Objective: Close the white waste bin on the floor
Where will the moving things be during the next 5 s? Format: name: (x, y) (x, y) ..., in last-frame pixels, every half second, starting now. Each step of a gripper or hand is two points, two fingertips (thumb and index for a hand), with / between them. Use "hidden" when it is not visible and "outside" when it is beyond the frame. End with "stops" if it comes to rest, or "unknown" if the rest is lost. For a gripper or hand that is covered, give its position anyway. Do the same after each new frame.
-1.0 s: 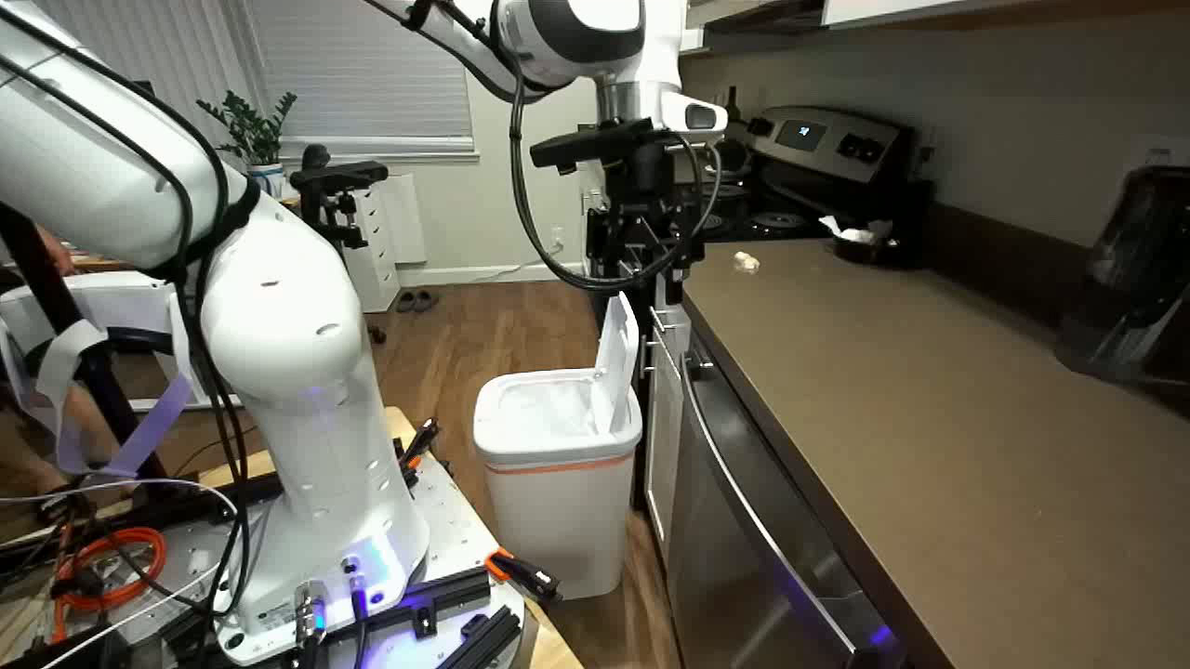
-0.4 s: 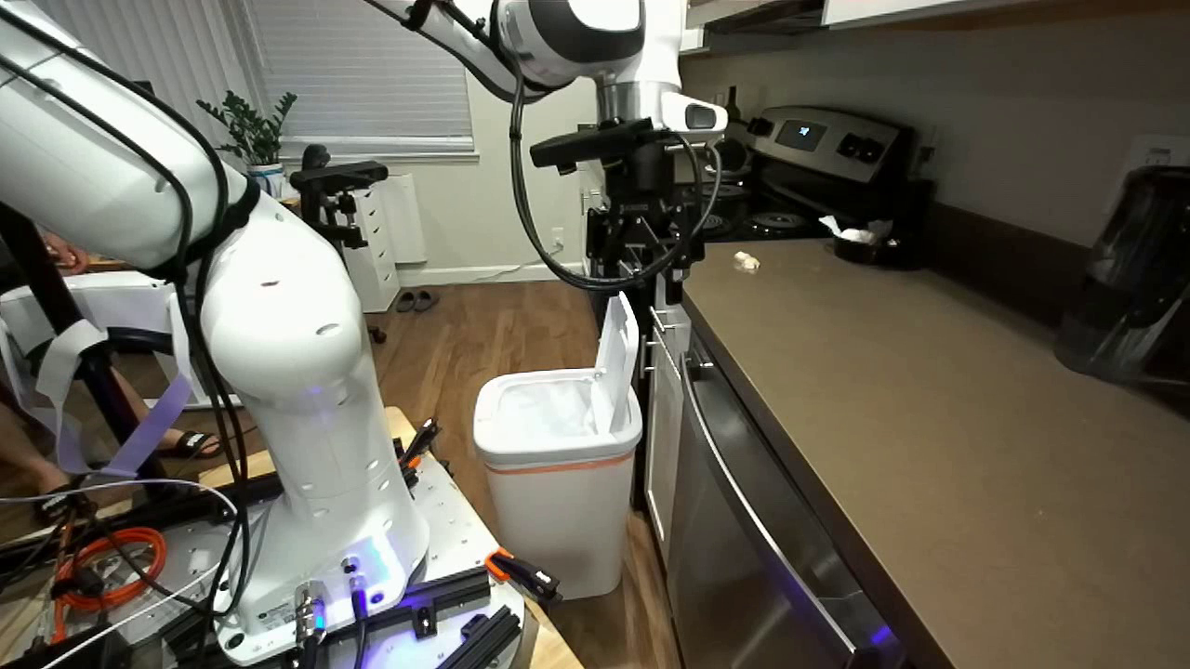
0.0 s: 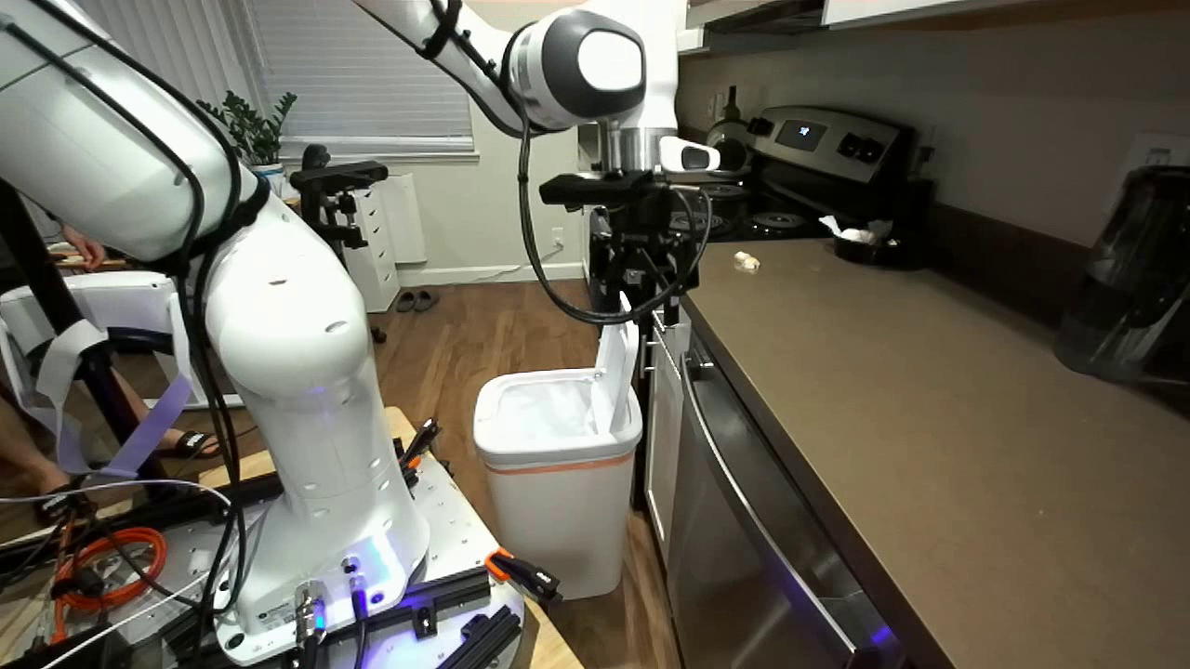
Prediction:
white waste bin lid: (614, 362) (614, 362) (614, 362) (614, 362) (614, 362) (611, 361) (602, 357) (575, 371) (562, 386) (558, 402) (556, 407)
black robot gripper: (606, 325)/(669, 325) (631, 347)/(676, 343) (649, 333)/(666, 329) (648, 331)/(661, 328) (646, 330)/(656, 328) (642, 334)/(649, 332) (632, 347)/(640, 346) (582, 359)/(589, 357) (558, 377)/(565, 375) (547, 398)/(554, 396) (534, 404)/(541, 402)
human hand: (100, 251)/(95, 268) (96, 253)/(91, 270) (89, 256)/(86, 273) (86, 259)/(81, 275) (84, 262)/(77, 276) (81, 264)/(74, 277) (80, 266)/(72, 279) (49, 174)/(46, 192) (48, 148)/(43, 167) (62, 155)/(53, 171) (54, 137)/(42, 152)

